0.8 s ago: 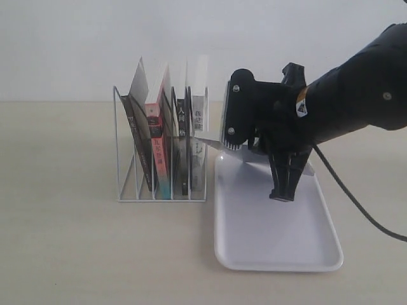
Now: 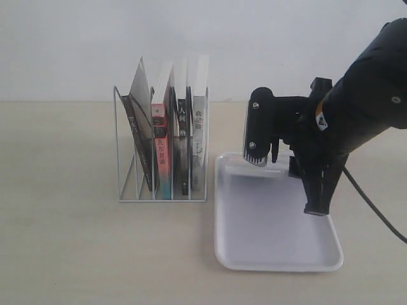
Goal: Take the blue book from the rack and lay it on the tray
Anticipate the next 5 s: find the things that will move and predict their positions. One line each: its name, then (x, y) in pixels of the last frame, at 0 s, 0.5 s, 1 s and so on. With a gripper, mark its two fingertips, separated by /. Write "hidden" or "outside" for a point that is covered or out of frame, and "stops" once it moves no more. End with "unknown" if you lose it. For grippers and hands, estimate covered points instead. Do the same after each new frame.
blue book with orange crescent moon: (275, 169) (277, 199) (278, 210) stops
robot's right gripper: (293, 176)/(294, 148) (307, 144)/(313, 114) (319, 118)/(346, 98) (296, 214)/(297, 214) (293, 209)/(293, 209) (283, 235)/(283, 234) (321, 281)/(321, 281) (400, 238)/(400, 238) outside outside outside

